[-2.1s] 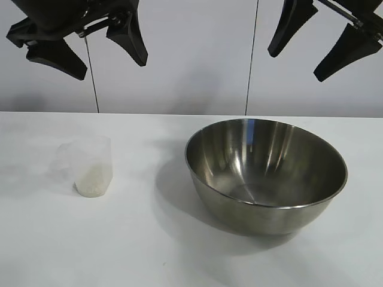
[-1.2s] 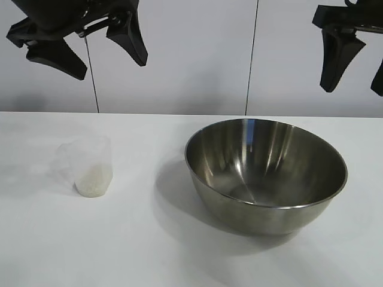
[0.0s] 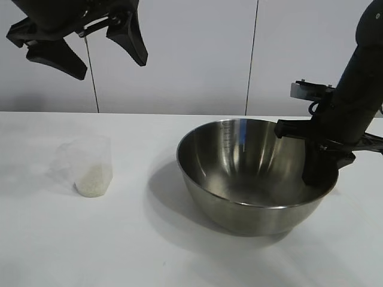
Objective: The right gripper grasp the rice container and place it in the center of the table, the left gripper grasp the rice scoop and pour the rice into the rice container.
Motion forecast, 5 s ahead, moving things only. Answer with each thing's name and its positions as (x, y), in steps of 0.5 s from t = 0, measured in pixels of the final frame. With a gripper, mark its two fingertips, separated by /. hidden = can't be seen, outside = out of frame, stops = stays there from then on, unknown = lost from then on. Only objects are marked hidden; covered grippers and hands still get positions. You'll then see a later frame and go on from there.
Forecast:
stainless steel bowl: (257, 176) (250, 151) (217, 161) (193, 175) (184, 180) stops
robot's left gripper: (95, 77)/(134, 68) (95, 77)/(134, 67) (95, 77)/(134, 67) (95, 77)/(134, 68) (95, 77)/(134, 68) (95, 77)/(134, 68) (95, 77)/(134, 67) (92, 72)/(130, 62) (16, 84)/(57, 85) (1, 133)/(36, 140) (3, 176)/(32, 181)
robot's right gripper: (309, 187)/(310, 187) (304, 163)/(304, 163) (253, 175)/(254, 175) (235, 176)/(251, 182) (269, 120)/(295, 130) (291, 74)/(318, 86) (291, 67)/(318, 80) stops

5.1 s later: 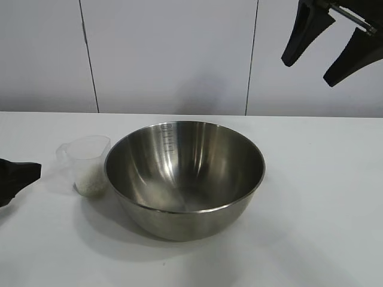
clear plastic rice scoop: (87, 165) (87, 165) (87, 165) (87, 165) (86, 165) (82, 160) (87, 112) (134, 91) (152, 107) (155, 114) (154, 107)
robot's left gripper: (0, 177)/(28, 184) (19, 181)/(44, 188) (28, 171)/(53, 177) (35, 184)/(58, 190) (46, 161)/(67, 165) (65, 167)/(66, 168) (61, 96)/(61, 97) (118, 73)/(118, 73) (156, 73)/(156, 74) (181, 77)/(181, 77) (177, 89)/(176, 89)
robot's right gripper: (291, 67)/(318, 80) (291, 67)/(318, 80) (291, 67)/(318, 79) (291, 66)/(317, 79) (290, 65)/(317, 78) (289, 65)/(316, 78) (289, 64)/(315, 77) (288, 63)/(314, 75) (288, 62)/(314, 74) stops

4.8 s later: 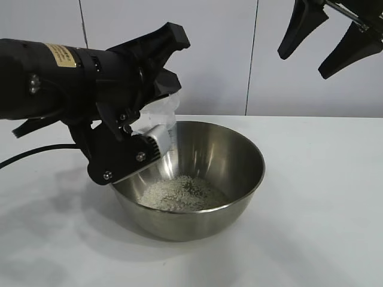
clear plastic rice scoop: (155, 115) (153, 88) (124, 43) (103, 23) (60, 78) (66, 124) (72, 166) (72, 170) stops
robot's left gripper: (179, 89)/(179, 90) (158, 53)/(158, 54) (99, 26)/(100, 26) (75, 29)/(76, 29) (30, 85)/(31, 85) (46, 130)/(46, 130) (49, 170)/(50, 170) (42, 168)/(53, 168) (34, 188)/(45, 189) outside/(4, 194) outside

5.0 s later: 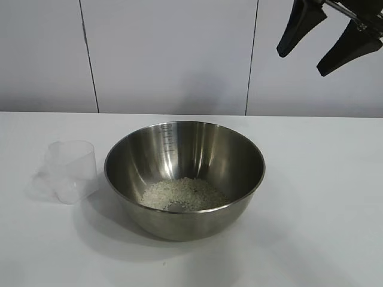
robot's left gripper: outside (13, 37)/(29, 34) (38, 16)/(57, 10) (44, 7)/(62, 0) (48, 8)/outside outside outside outside outside outside outside

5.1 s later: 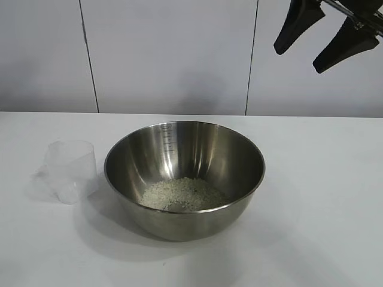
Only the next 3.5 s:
robot's left gripper: outside outside outside outside (58, 5)/(79, 19) (81, 26)/(105, 16) (77, 44)/(102, 34) (77, 45)/(102, 34)
robot's right gripper: (283, 55)/(307, 67) (283, 56)/(307, 68) (281, 48)/(305, 60) (281, 30)/(304, 40) (283, 18)/(306, 29) (282, 18)/(305, 28) (276, 39)/(300, 52) (280, 52)/(304, 66)

